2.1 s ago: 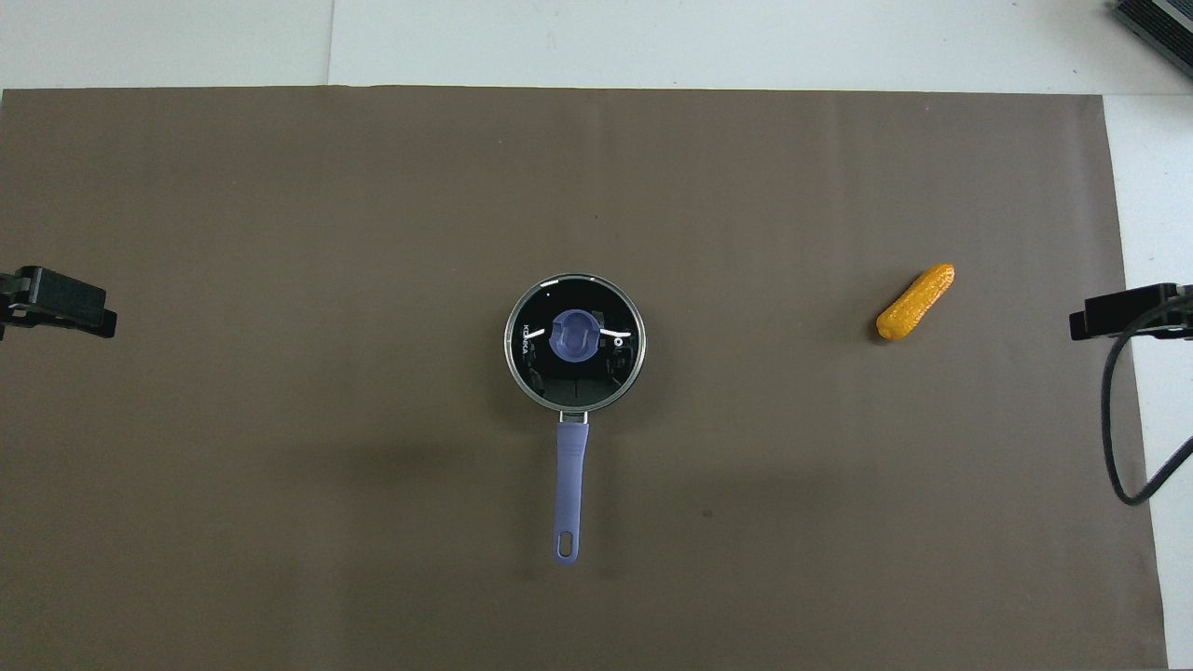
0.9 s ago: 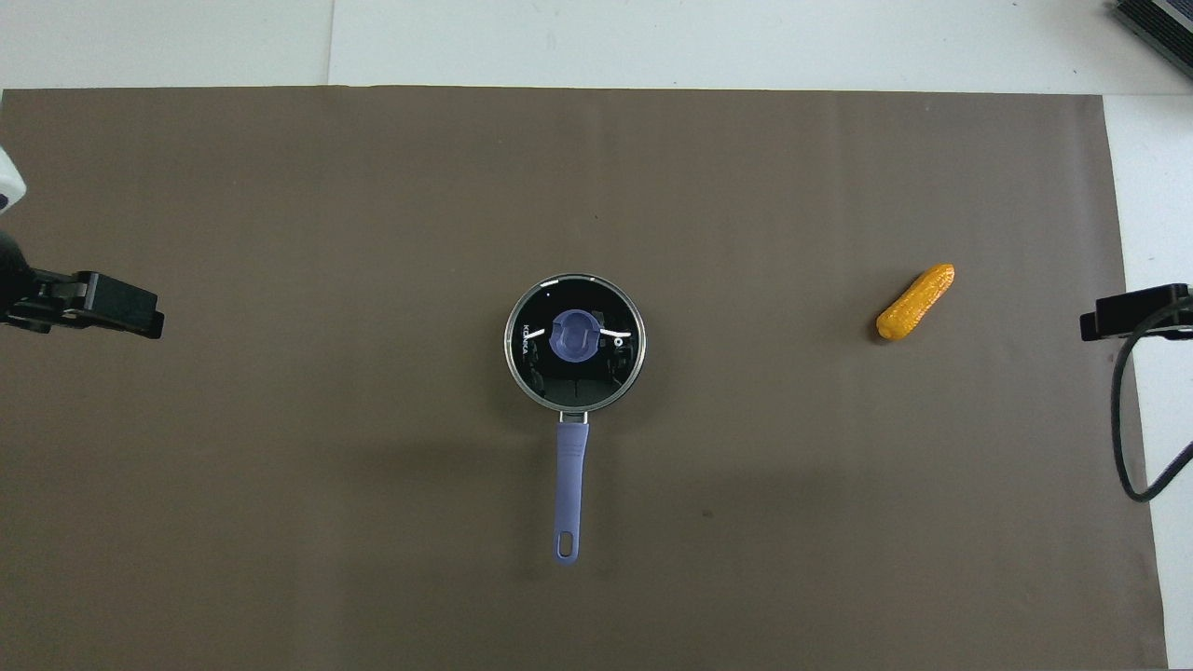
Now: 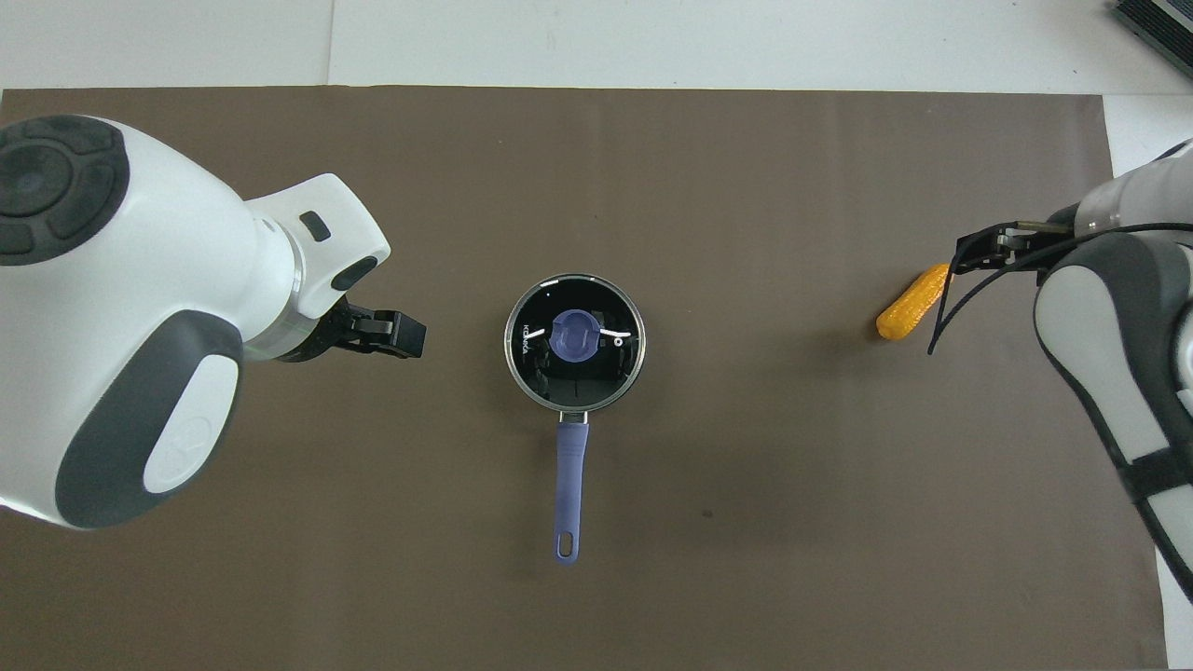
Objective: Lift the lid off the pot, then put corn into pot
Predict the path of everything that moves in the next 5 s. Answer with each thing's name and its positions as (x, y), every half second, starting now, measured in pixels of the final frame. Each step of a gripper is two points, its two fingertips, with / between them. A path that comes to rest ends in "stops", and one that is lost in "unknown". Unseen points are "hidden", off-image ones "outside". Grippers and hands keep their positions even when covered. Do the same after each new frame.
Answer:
glass lid with blue knob: (574, 343) (574, 343) (574, 343) (574, 343) (574, 343) (574, 343) (568, 337) (529, 315) (397, 295) (286, 310) (226, 328)
yellow corn cob: (915, 302) (915, 302) (915, 302) (915, 302) (914, 302) (912, 302) (906, 297) (905, 285) (897, 276) (848, 287) (719, 308)
robot's left gripper: (397, 344)/(305, 332) (477, 331)/(390, 327) (559, 339)/(478, 337) (605, 331)/(530, 332) (605, 329)/(532, 330) (596, 330)/(550, 330) (600, 322)/(552, 323) (545, 290)/(494, 290) (417, 282)/(365, 275) (299, 298)/(249, 287) (225, 319)/(180, 305)
robot's right gripper: (1040, 277)/(962, 266) (957, 271)/(890, 259) (945, 301)/(882, 288) (947, 302)/(885, 288) (945, 304)/(884, 289) (922, 301)/(897, 295) (912, 300)/(887, 295) (917, 281)/(891, 277) (905, 272)/(875, 269) (866, 286)/(832, 284) (722, 299)/(689, 296)

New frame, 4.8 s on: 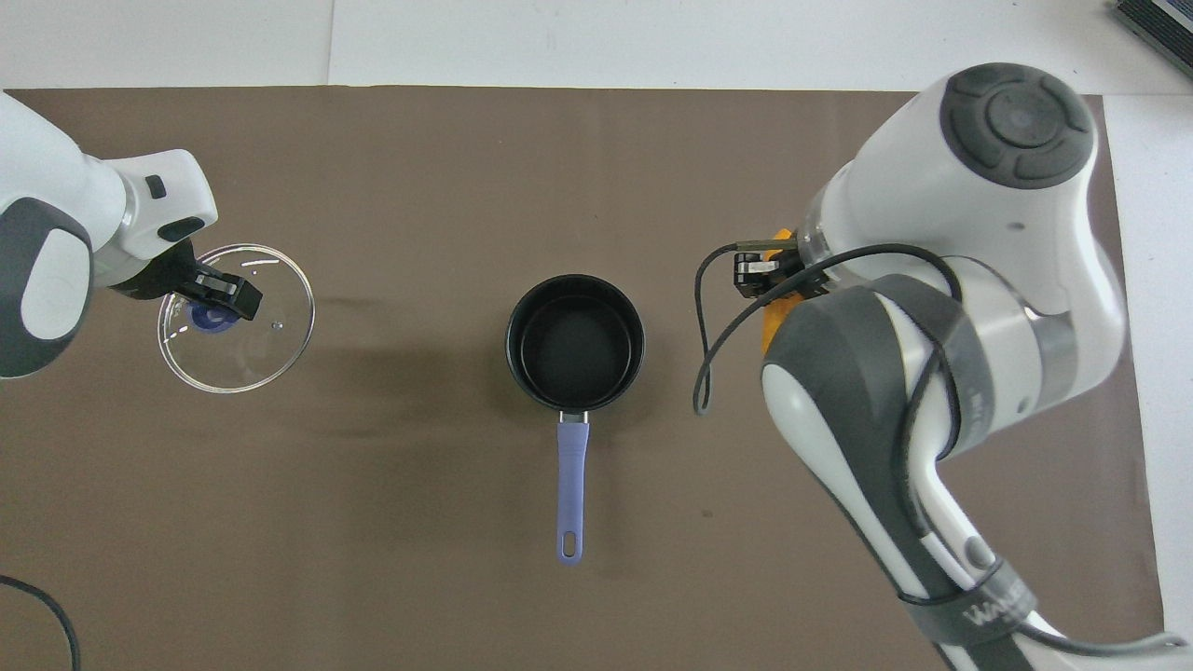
glass lid with blue knob: (235, 319) (214, 339) (235, 352) stops
yellow corn cob: (783, 296) (634, 322) hidden hidden hidden (567, 352) stops
robot's left gripper: (247, 309)/(199, 295) (221, 333)/(179, 318) (240, 349)/(199, 335) (239, 341)/(174, 320) (208, 309)/(139, 290) (182, 277)/(101, 275) (191, 290)/(99, 299) (167, 294)/(70, 298) (127, 308)/(22, 310) stops
robot's right gripper: (798, 296)/(764, 295) (657, 297)/(625, 294) (586, 320)/(557, 319) (587, 333)/(560, 332) (591, 346)/(564, 345) (584, 347)/(557, 346) (589, 349)/(556, 347) (601, 330)/(533, 325) (662, 280)/(584, 268) (808, 246)/(720, 234) (950, 275)/(849, 268)

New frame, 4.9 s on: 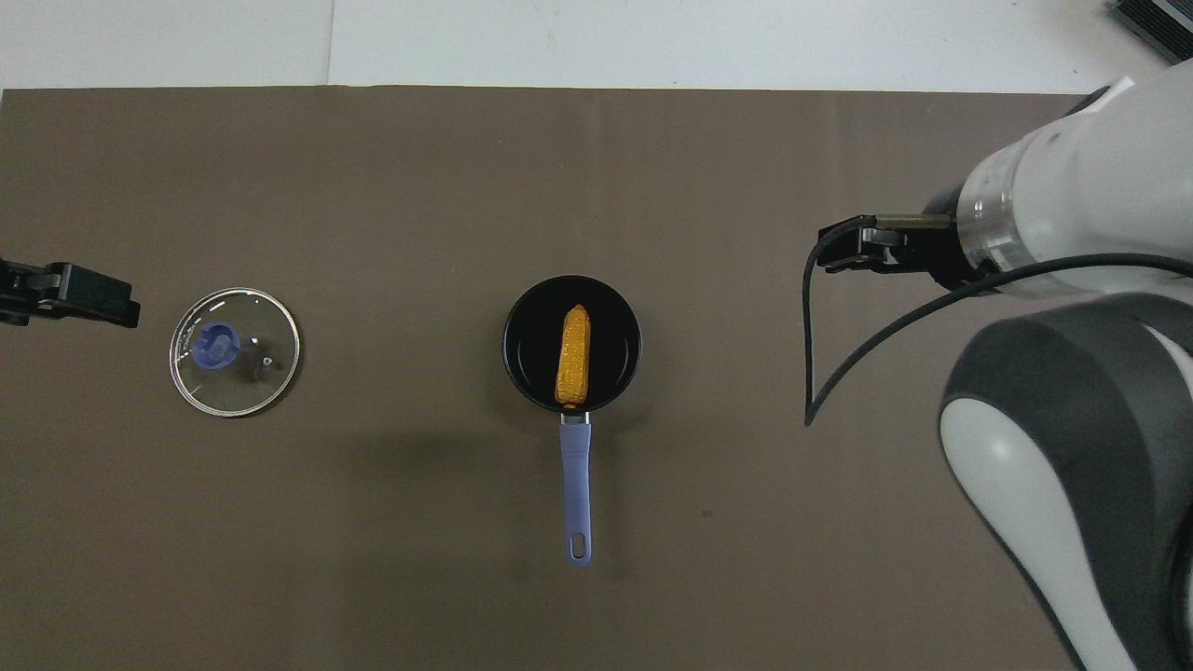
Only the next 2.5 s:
robot's right gripper: (936, 269)/(836, 261) (1056, 318)/(946, 319) (1146, 341)/(1035, 340) (1146, 342)/(1035, 341) (1158, 334)/(1046, 332) (1156, 335)/(1045, 333)

